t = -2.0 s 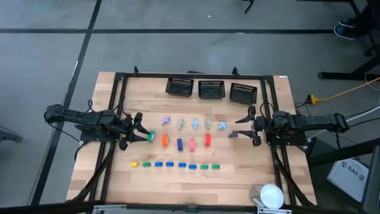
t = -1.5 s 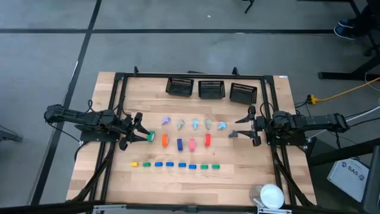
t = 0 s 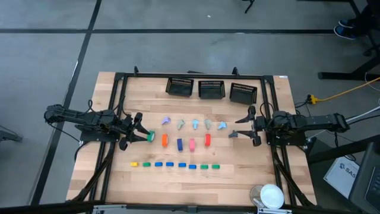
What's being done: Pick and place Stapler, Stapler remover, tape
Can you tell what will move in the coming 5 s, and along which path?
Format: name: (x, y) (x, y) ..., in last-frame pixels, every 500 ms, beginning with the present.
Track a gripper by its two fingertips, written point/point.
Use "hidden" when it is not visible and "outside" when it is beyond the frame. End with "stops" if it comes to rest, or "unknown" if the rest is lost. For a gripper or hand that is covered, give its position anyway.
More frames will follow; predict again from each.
robot's right gripper: (236, 131)/(235, 122) (240, 131)/(238, 122) (238, 138)/(235, 129) (226, 143)/(223, 134) (216, 145)/(213, 136) (215, 146)/(210, 138) (212, 144)/(205, 139) (212, 140)/(205, 136) (212, 139)/(205, 137) (210, 141)/(207, 139) (213, 134)/(210, 130)

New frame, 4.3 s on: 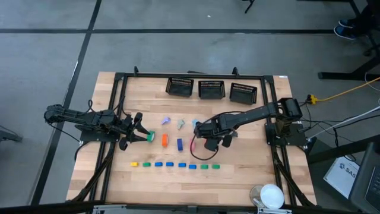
red mini stapler: hidden hidden hidden (217, 97) (228, 77) (237, 70) (242, 75) (241, 80) (240, 87) (239, 92) (238, 93)
robot's right gripper: (210, 139)/(207, 138) (210, 138)/(207, 136) (214, 125)/(212, 120) (221, 100)/(221, 96) (231, 80)/(233, 77) (240, 71)/(243, 68) (245, 80)/(248, 78) (243, 84)/(246, 80) (244, 90)/(246, 87) (239, 94)/(243, 92) (238, 92)/(242, 91)

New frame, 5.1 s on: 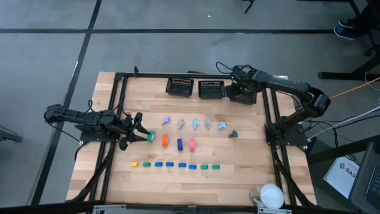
robot's right gripper: (237, 92)/(241, 92) (235, 93)/(239, 92) (235, 95)/(239, 94) (235, 95)/(240, 94) (232, 95)/(240, 93) (230, 91)/(237, 88) (217, 99)/(224, 97) (208, 107)/(214, 104) (202, 116)/(206, 110) (198, 120)/(204, 116) (188, 115)/(195, 111)

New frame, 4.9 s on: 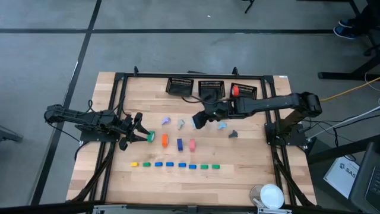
pink mini stapler: (192, 144) (192, 144) (192, 144) (193, 145) (194, 146) hidden (194, 145) (193, 145) (193, 145) (196, 144) (201, 140)
robot's right gripper: (192, 117)/(198, 114) (178, 119)/(184, 115) (178, 127)/(185, 124) (185, 137)/(193, 137) (188, 147)/(196, 146) (190, 147)/(199, 146) (189, 145)/(197, 144) (189, 144)/(197, 143) (190, 143)/(194, 143) (194, 142)/(197, 143) (201, 134)/(205, 135)

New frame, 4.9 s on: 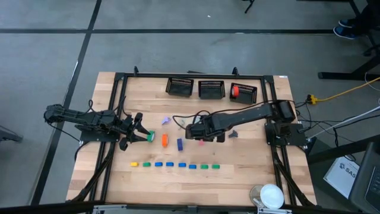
pink mini stapler: (201, 140) hidden (225, 107) (233, 101) (241, 97) (245, 96) hidden hidden hidden hidden (250, 95)
robot's right gripper: (199, 137)/(203, 137) (210, 122)/(215, 123) (221, 106)/(225, 106) (231, 95)/(236, 96) (242, 93)/(246, 94) (244, 91)/(248, 93) (242, 90)/(245, 92) (239, 91)/(241, 92) (229, 101)/(230, 101) (232, 99)/(233, 99) (235, 98)/(235, 98)

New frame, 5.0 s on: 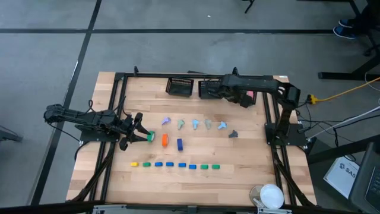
pink mini stapler: (250, 95) (250, 95) (249, 95) (245, 97) (239, 100) (237, 102) hidden hidden hidden hidden (237, 102)
black plastic basket: (243, 95) (243, 95) (243, 95) (239, 97) (233, 99) stops
robot's right gripper: (235, 98)/(235, 98) (236, 96)/(236, 96) (232, 97)/(232, 97) (226, 100)/(226, 101) (218, 101)/(218, 101) (214, 104)/(214, 104) (220, 106)/(221, 106) (220, 107)/(221, 107) (220, 107)/(221, 107) (220, 107)/(220, 107) (216, 107)/(217, 107)

